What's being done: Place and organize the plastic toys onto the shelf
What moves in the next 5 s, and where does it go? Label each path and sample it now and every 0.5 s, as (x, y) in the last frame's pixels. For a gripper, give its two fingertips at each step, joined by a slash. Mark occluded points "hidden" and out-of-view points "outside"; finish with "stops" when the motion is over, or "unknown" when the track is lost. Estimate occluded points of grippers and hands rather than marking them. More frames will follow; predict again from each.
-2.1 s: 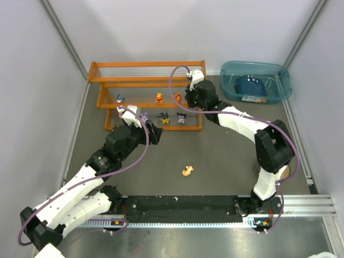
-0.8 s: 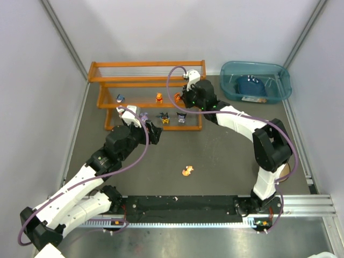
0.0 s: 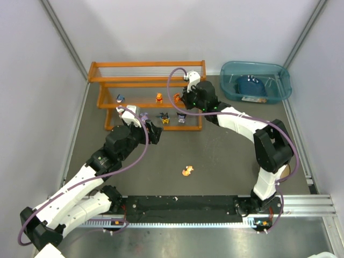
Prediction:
robot's right gripper: (181, 99)/(181, 99) (181, 100)/(181, 100) (180, 101)/(180, 101) (179, 101)/(179, 101) (179, 102)/(179, 102) (183, 102)/(183, 102) (187, 101)/(188, 101) (197, 151)/(202, 149) (194, 160)/(194, 160) (186, 161)/(186, 161) (187, 163)/(187, 163)

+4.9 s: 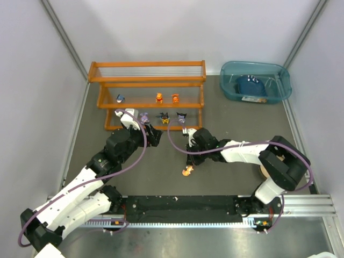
pale yellow-orange animal figurine: (188, 171) (187, 173) (185, 179) (184, 181) (184, 181) (184, 181) (184, 181) (184, 181) (184, 181) (183, 179) (179, 168)
robot's right gripper: (187, 163)/(187, 163) (188, 166)/(188, 166) (189, 175)/(189, 175) (196, 183)/(197, 182) (186, 177)/(190, 170) (187, 177)/(188, 168) (188, 184)/(187, 175) (187, 182)/(187, 176) (186, 182)/(186, 177) (186, 181)/(186, 178) (180, 166)/(182, 163)

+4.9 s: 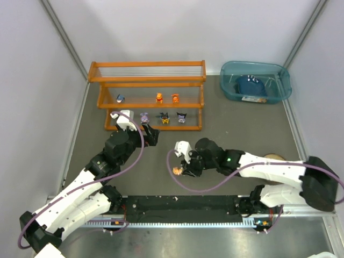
pale yellow-orange animal figurine: (179, 171) (180, 142) (182, 131) stops
robot's left gripper: (141, 130)/(158, 130) (154, 125)/(169, 123) (167, 130)/(178, 128) (167, 132)/(179, 128) (170, 133)/(182, 129) (173, 132)/(182, 129) (175, 132)/(182, 129) stops
robot's right gripper: (182, 172)/(183, 169) (182, 143)/(185, 141) (184, 133)/(187, 131) stops

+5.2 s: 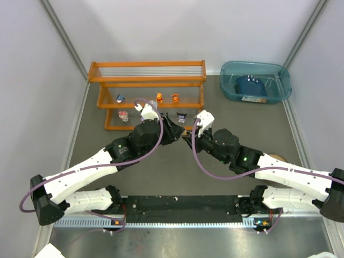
pale yellow-orange animal figurine: (183, 131) (182, 131) (182, 132) (166, 127) (144, 115) (141, 103) (140, 100) (140, 99) stops
robot's left gripper: (177, 130)/(183, 128) (178, 130)/(182, 129) (178, 131)/(182, 129) (168, 130)/(172, 129) (137, 111)/(142, 111) (137, 101)/(141, 101) (137, 97)/(141, 98) (135, 95)/(140, 96) stops
robot's right gripper: (184, 135)/(186, 133) (184, 135)/(187, 132) (184, 135)/(187, 133) (188, 133)/(202, 122) (202, 134)/(218, 124) (205, 135)/(222, 125) (208, 134)/(225, 125) stops

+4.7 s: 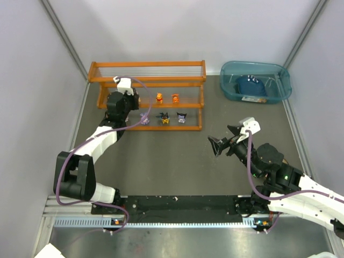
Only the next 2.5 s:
robot's left gripper: (133, 95)/(137, 95) (134, 94)/(138, 95) (132, 95)/(139, 95) (130, 94)/(141, 95) (124, 90)/(140, 91) (109, 112)/(128, 108)

